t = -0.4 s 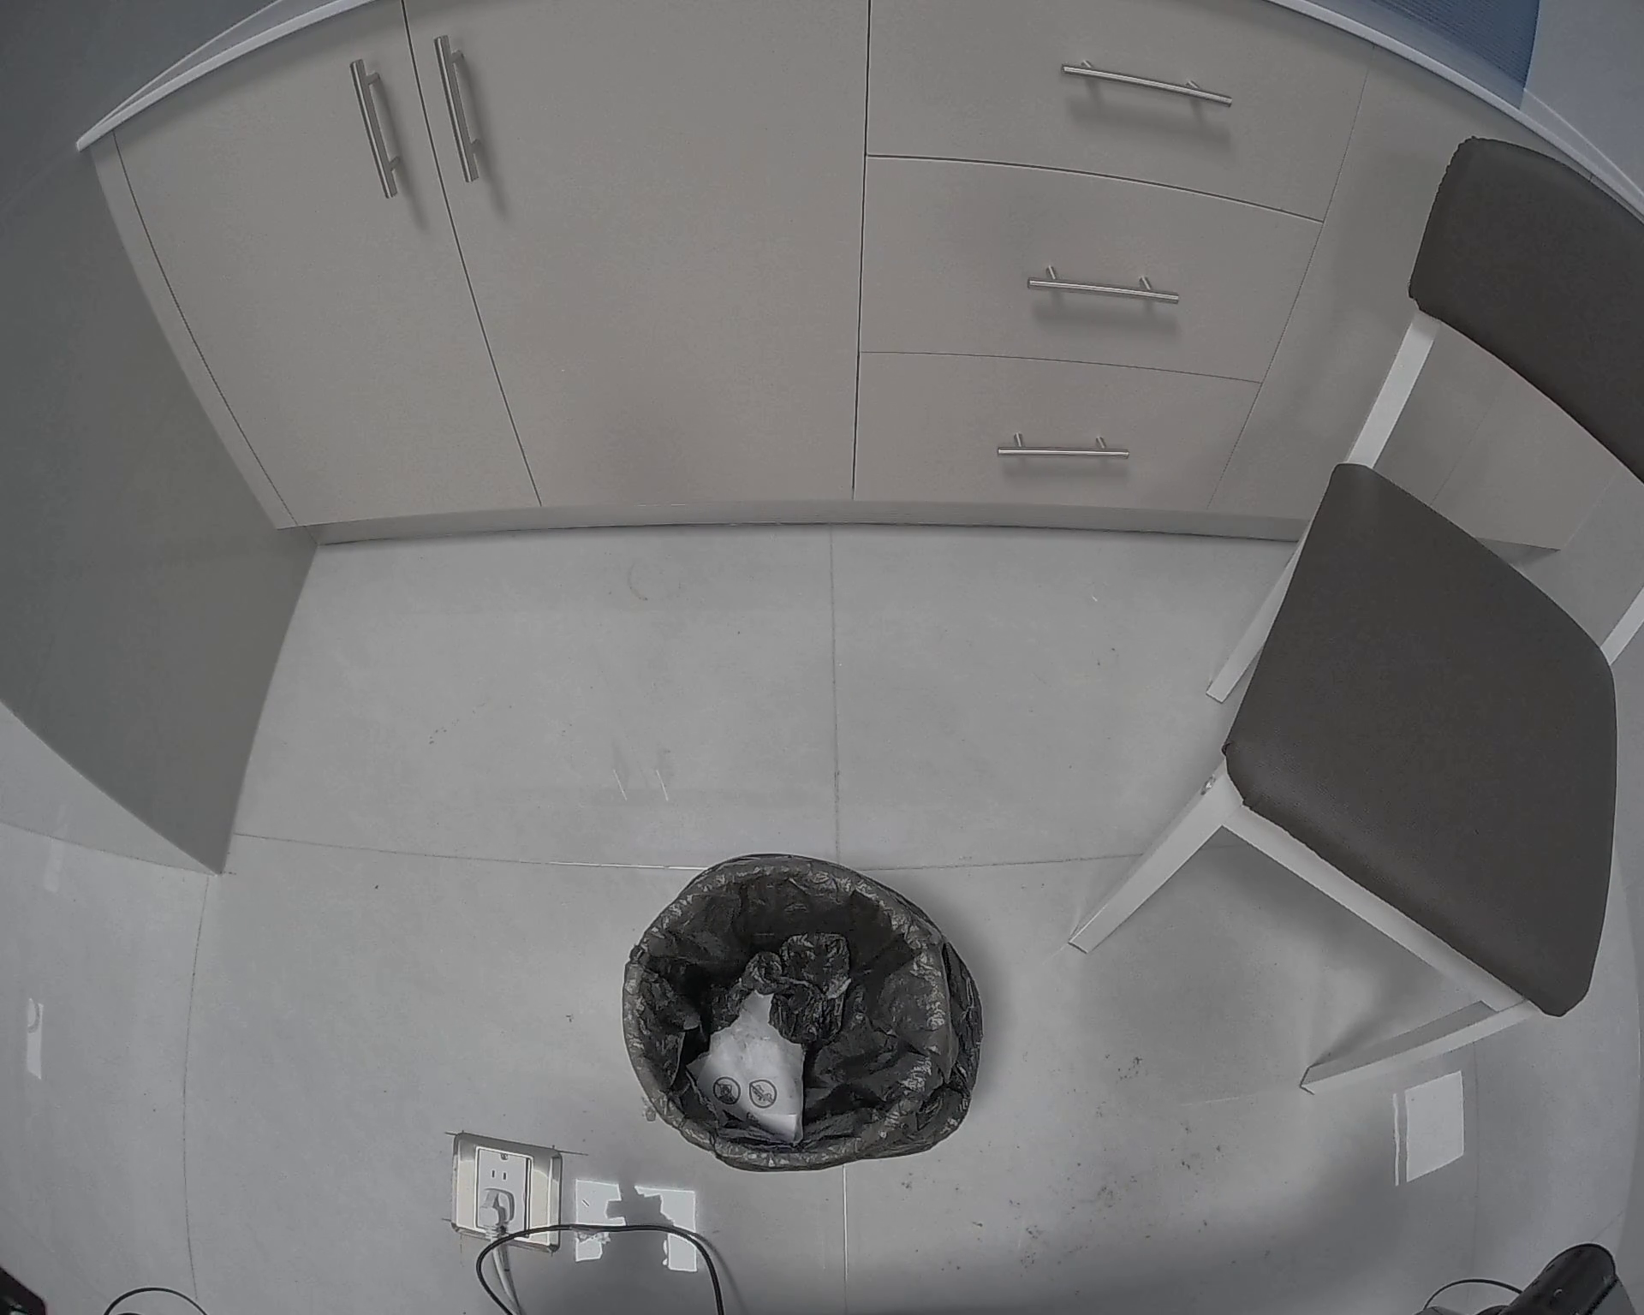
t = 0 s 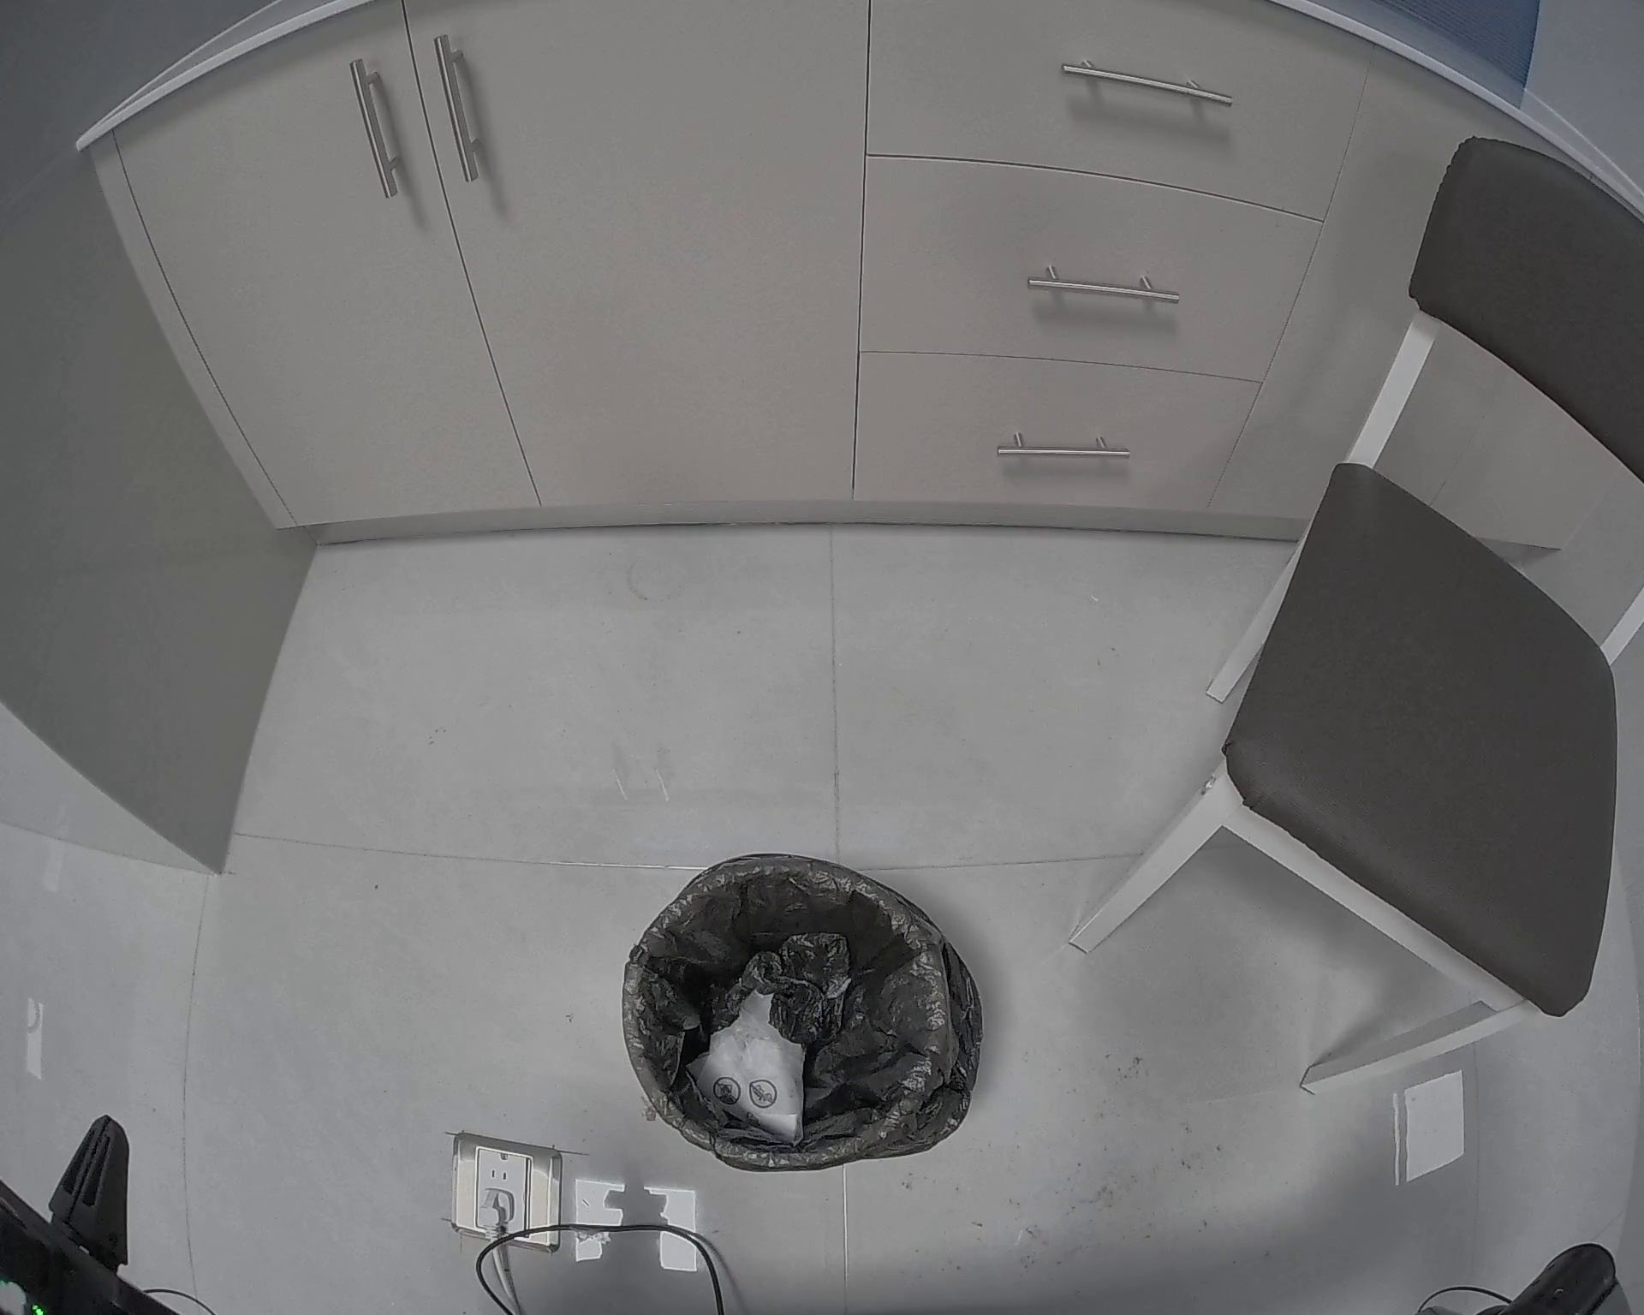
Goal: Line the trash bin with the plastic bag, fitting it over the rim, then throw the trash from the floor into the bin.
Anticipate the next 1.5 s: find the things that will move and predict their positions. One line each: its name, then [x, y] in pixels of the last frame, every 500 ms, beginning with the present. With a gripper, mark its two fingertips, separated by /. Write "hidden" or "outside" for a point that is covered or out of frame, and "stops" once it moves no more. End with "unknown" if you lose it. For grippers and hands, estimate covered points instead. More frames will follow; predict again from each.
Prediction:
robot's right gripper: outside outside [1552, 1100]/[1637, 1046] [1539, 1113]/[1626, 1054]

